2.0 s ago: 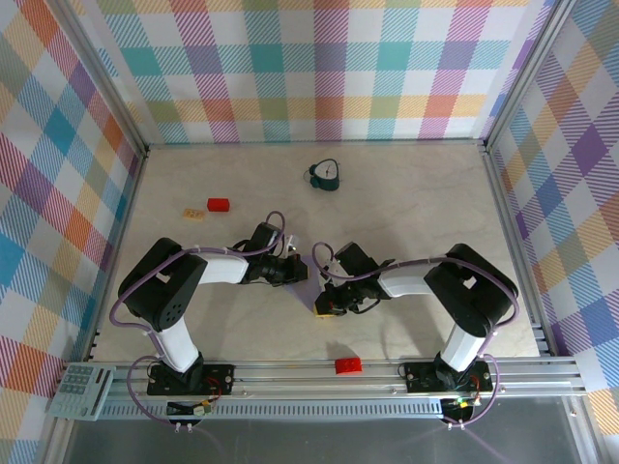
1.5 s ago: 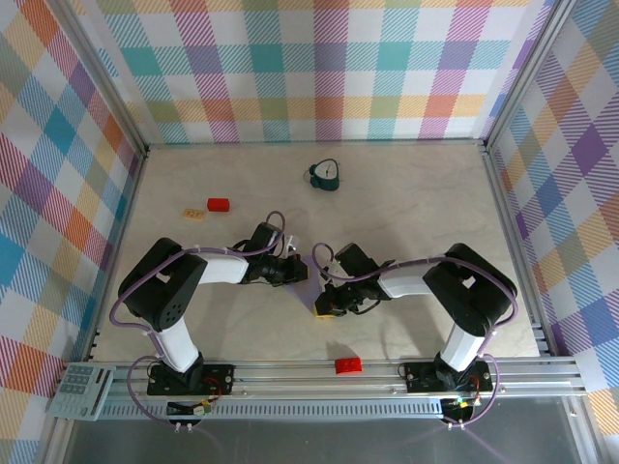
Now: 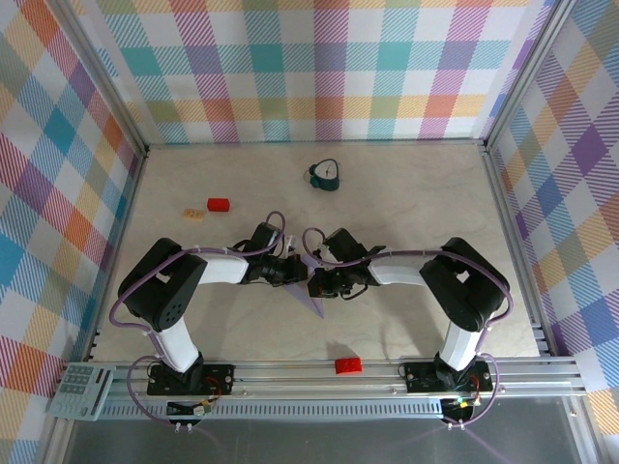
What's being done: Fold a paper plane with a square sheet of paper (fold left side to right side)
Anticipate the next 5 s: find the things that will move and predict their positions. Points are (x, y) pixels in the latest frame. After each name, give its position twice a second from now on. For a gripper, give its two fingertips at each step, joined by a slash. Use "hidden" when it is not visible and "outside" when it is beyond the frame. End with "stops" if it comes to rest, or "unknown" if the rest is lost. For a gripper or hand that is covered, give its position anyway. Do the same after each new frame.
robot's left gripper: (307, 277)/(308, 277) (307, 277)/(308, 277) (306, 275)/(307, 274) (310, 282)/(311, 282) (310, 281)/(311, 281) (302, 270)/(303, 269) (289, 247)/(291, 246) (283, 243)/(284, 242) (308, 268)/(309, 268) stops

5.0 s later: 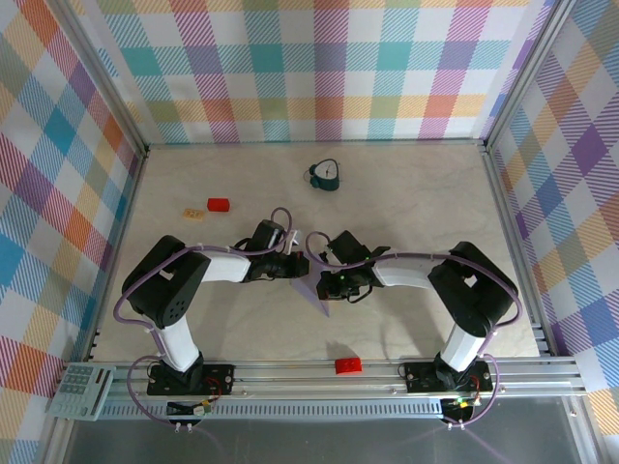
purple paper sheet: (309, 279) (309, 279) (309, 279) (309, 279) (309, 279) (309, 279) (309, 279) (309, 279) (311, 274) (313, 259) (316, 245)
robot's left gripper: (309, 268)/(309, 268) (309, 268)/(309, 268) (308, 268)/(309, 268) (308, 268)/(309, 268) (308, 268)/(308, 268) (308, 268)/(308, 268) (308, 268)/(308, 268) (308, 267)/(308, 267) (288, 234)/(296, 235) (256, 235)/(273, 236) (263, 222)/(275, 223)
robot's right gripper: (321, 297)/(321, 297) (313, 288)/(313, 288) (313, 289)/(313, 289) (316, 296)/(316, 295) (321, 301)/(321, 301) (327, 306)/(327, 306) (329, 310)/(329, 310) (336, 316)/(336, 316) (329, 294)/(339, 293) (321, 289)/(323, 289) (328, 264)/(328, 264)

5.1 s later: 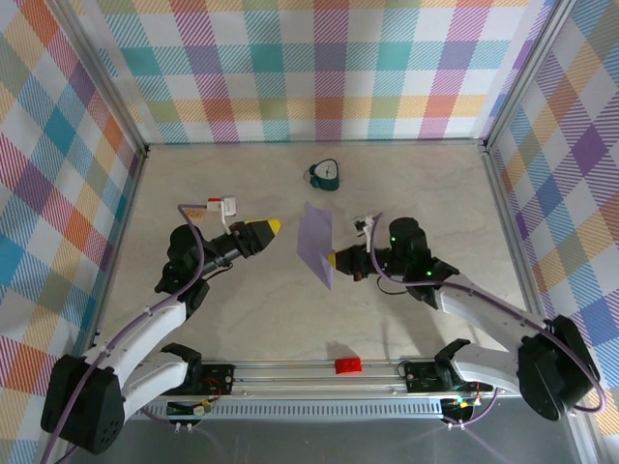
purple paper sheet: (316, 242) (305, 240) (303, 239) (303, 235) (307, 236) (311, 239) (312, 241) (321, 240) (346, 243) (362, 252) (364, 263)
robot's left gripper: (270, 220)/(278, 222) (294, 223)/(297, 226) (301, 226)/(303, 227) (300, 222)/(300, 222) (304, 221)/(304, 221) (309, 226)/(309, 226) (309, 226)/(309, 226) (284, 220)/(293, 231) (238, 215)/(267, 228) (214, 218)/(248, 226) (203, 222)/(239, 228)
robot's right gripper: (329, 258)/(329, 258) (320, 255)/(320, 255) (316, 258)/(316, 258) (325, 259)/(331, 250) (321, 272)/(331, 257) (321, 264)/(325, 253) (322, 255)/(323, 253) (329, 255)/(329, 255) (355, 241)/(355, 241) (372, 252)/(372, 252) (365, 265)/(365, 265)

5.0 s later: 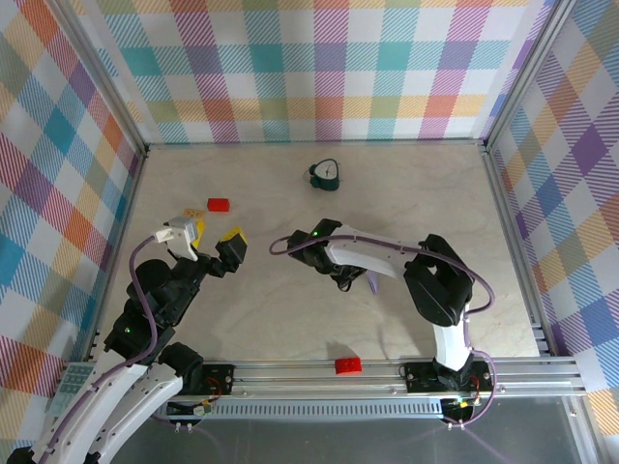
purple paper sheet: (364, 263) (358, 267) (351, 271) (350, 272) (350, 272) (350, 272) (345, 268) (339, 264) (320, 254) (314, 260) (314, 263)
robot's left gripper: (203, 222)/(239, 228) (206, 223)/(241, 229) (222, 223)/(255, 232) (252, 221)/(279, 232) (285, 243)/(306, 246) (323, 258)/(336, 256) (340, 259)/(347, 257) (335, 256)/(335, 256) (305, 238)/(305, 238) (303, 248)/(303, 248) (303, 250)/(303, 250)
robot's right gripper: (364, 265)/(364, 265) (347, 283)/(353, 277) (343, 277)/(361, 266) (360, 261)/(395, 255) (365, 265)/(395, 267) (363, 262)/(392, 266) (367, 265)/(395, 270) (368, 266)/(396, 271) (356, 267)/(383, 270) (325, 264)/(338, 261) (318, 250)/(325, 246)

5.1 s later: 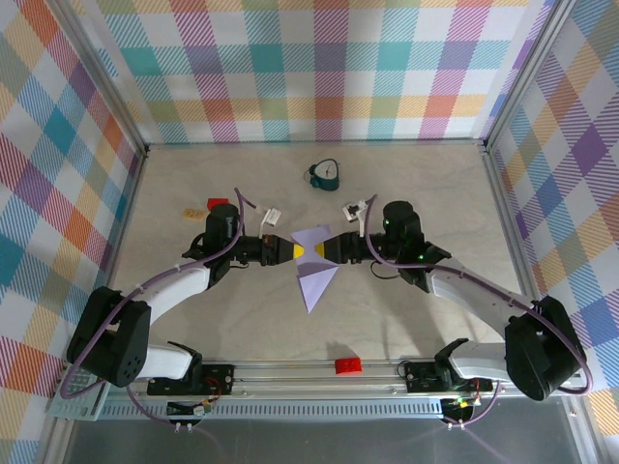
purple paper sheet: (314, 264) (316, 273) (318, 281) (319, 290) (319, 287) stops
robot's left gripper: (303, 250)/(303, 250) (303, 251)/(303, 251) (301, 255)/(302, 255) (292, 262)/(299, 262) (291, 264)/(304, 272) (323, 292)/(336, 306) (318, 291)/(329, 303) (319, 294)/(326, 300) (319, 296)/(324, 301) stops
robot's right gripper: (317, 248)/(324, 244) (319, 243)/(324, 241) (322, 243)/(322, 243) (326, 268)/(326, 268) (330, 265)/(330, 265) stops

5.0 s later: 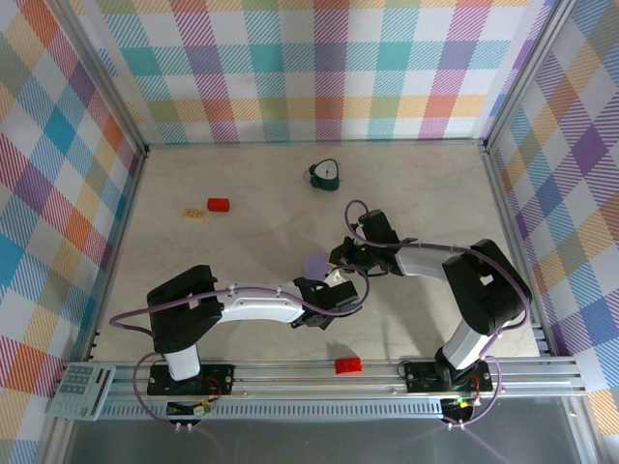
purple paper sheet: (316, 284) (318, 284) (320, 283) (324, 276) (330, 277) (338, 275) (342, 274) (345, 273) stops
robot's left gripper: (314, 298)/(320, 303) (315, 300)/(315, 300) (316, 301)/(316, 301) (317, 293)/(318, 293) (327, 294)/(328, 294) (335, 288)/(335, 288) (336, 285)/(336, 285) (341, 288)/(341, 288) (342, 287)/(343, 287) stops
robot's right gripper: (331, 262)/(331, 262) (332, 262)/(332, 262) (349, 249)/(357, 255) (364, 252)/(375, 260) (361, 261)/(373, 268) (356, 268)/(365, 274) (349, 270)/(357, 274) (350, 268)/(358, 273) (348, 265)/(356, 270) stops

